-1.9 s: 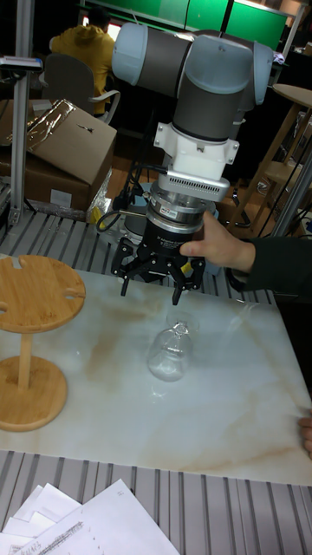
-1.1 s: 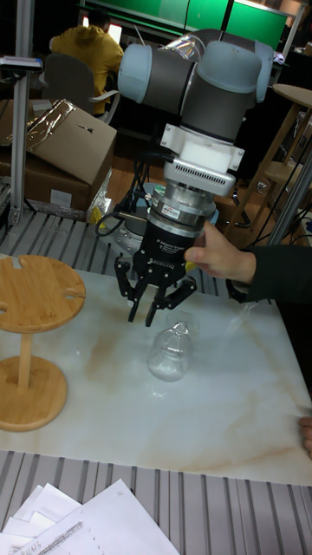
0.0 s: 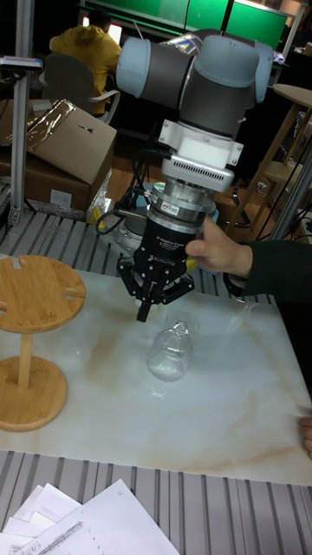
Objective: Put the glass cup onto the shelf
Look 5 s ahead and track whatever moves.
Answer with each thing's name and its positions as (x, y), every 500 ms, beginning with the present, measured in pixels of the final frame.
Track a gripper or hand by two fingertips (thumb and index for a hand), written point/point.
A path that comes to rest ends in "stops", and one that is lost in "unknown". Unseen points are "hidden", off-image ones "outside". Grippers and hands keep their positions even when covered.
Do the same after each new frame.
clear stemmed glass: (173, 348) (173, 348) (174, 350) (176, 353) (178, 354) (181, 354) (184, 355) (183, 354) (181, 354) (180, 354) (183, 358)
black two-finger gripper: (139, 320)/(143, 321) (144, 315)/(149, 316) (151, 313)/(155, 314) (159, 311)/(164, 312) (162, 311)/(166, 311) (160, 310)/(164, 311) (158, 310)/(163, 311) (159, 309)/(170, 310) (160, 309)/(178, 308) (161, 309)/(186, 307) (171, 316)/(203, 313)
hand on the left: (186, 248)/(192, 221) (192, 245)/(195, 219) (195, 280)/(185, 255) (197, 340)/(167, 315) (198, 366)/(162, 338) (198, 370)/(168, 335) (198, 374)/(173, 333) (198, 373)/(173, 332) (198, 372)/(172, 331) (197, 371)/(172, 331) (200, 375)/(173, 335)

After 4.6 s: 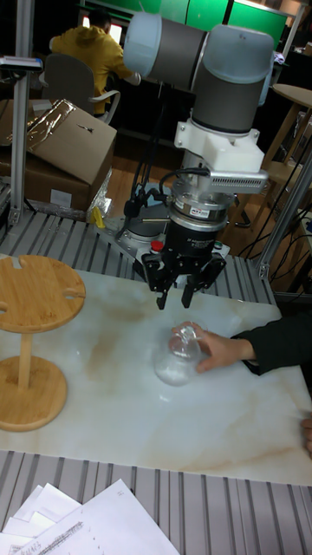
clear stemmed glass: (180, 354) (184, 359) (187, 364) (194, 362) (192, 362) (187, 363) (182, 363) (183, 363) (185, 363) stops
black two-finger gripper: (161, 309)/(186, 307) (174, 318)/(207, 314) (186, 327)/(228, 320) (177, 323)/(217, 316) (176, 327)/(214, 318) (176, 333)/(213, 324) (177, 340)/(213, 329) (177, 342)/(212, 332) (178, 344)/(212, 334) (179, 345)/(212, 335) (181, 343)/(212, 334)
hand on the left: (197, 371)/(172, 331) (201, 376)/(174, 336) (204, 382)/(175, 342) (209, 382)/(178, 343) (207, 382)/(175, 345) (202, 383)/(170, 348) (197, 384)/(164, 351) (198, 384)/(163, 352) (200, 383)/(164, 352) stops

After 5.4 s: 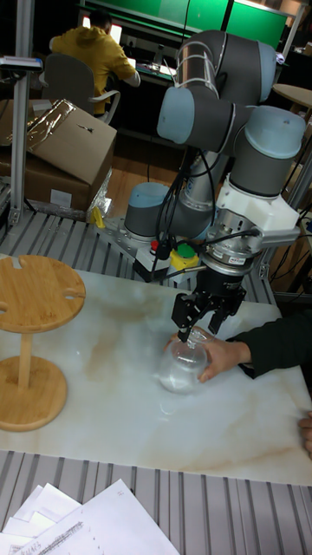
clear stemmed glass: (186, 360) (185, 352) (183, 344) (180, 334) (177, 326) (183, 335) (172, 333) (156, 331) (140, 329) (141, 323) (141, 317)
wooden glass rack: (28, 341) (28, 341) (28, 341) (28, 341) (28, 341) (28, 341) (34, 337) (63, 315) (93, 294) (112, 292) (135, 291)
black two-finger gripper: (183, 341)/(213, 333) (182, 331)/(213, 323) (180, 322)/(212, 314) (176, 310)/(210, 302) (173, 300)/(208, 292) (177, 307)/(216, 303) (166, 305)/(206, 301) (149, 303)/(189, 298) (132, 301)/(172, 295) (132, 297)/(172, 291) (132, 291)/(172, 287)
hand on the left: (200, 380)/(164, 349) (192, 384)/(159, 363) (186, 382)/(158, 366) (180, 378)/(158, 365) (175, 374)/(157, 365) (67, 351)/(33, 344) (46, 363)/(22, 351) (68, 340)/(51, 333) (90, 318)/(80, 315) (125, 326)/(115, 323) (170, 336)/(157, 332)
hand on the right: (309, 414)/(299, 423) (309, 414)/(299, 423) (308, 414)/(298, 422) (305, 414)/(295, 419) stops

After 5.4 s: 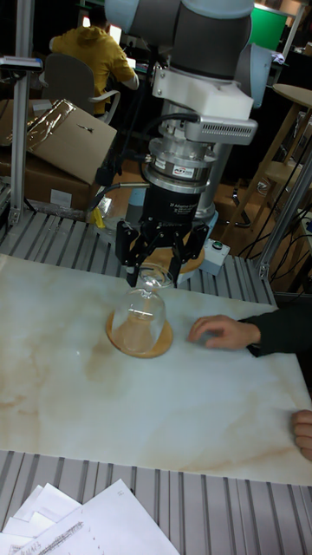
clear stemmed glass: (141, 311) (144, 304) (146, 296) (149, 292) (152, 290) (152, 288) (151, 286) (153, 283) (154, 284) (154, 286) (154, 287)
black two-finger gripper: (132, 286)/(172, 283) (134, 280)/(174, 277) (137, 273)/(176, 269) (140, 269)/(178, 266) (142, 265)/(180, 264) (143, 262)/(180, 263) (142, 261)/(180, 262) (144, 259)/(181, 260) (144, 259)/(181, 260) (144, 261)/(181, 260) (144, 262)/(182, 260)
hand on the left: (205, 345)/(192, 340) (199, 344)/(182, 335) (192, 344)/(171, 327) (190, 345)/(169, 328) (190, 345)/(170, 330) (190, 346)/(170, 331) stops

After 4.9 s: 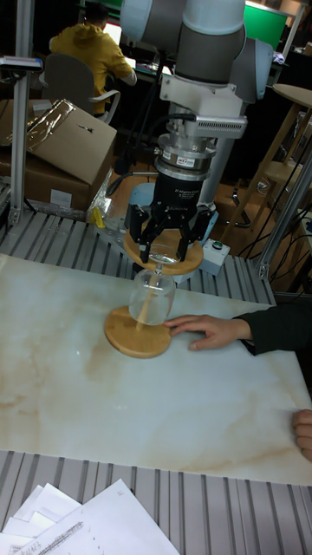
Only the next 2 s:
black two-finger gripper: (144, 262)/(181, 260) (143, 262)/(185, 258) (141, 262)/(186, 257) (146, 262)/(186, 259) (163, 264)/(186, 264)

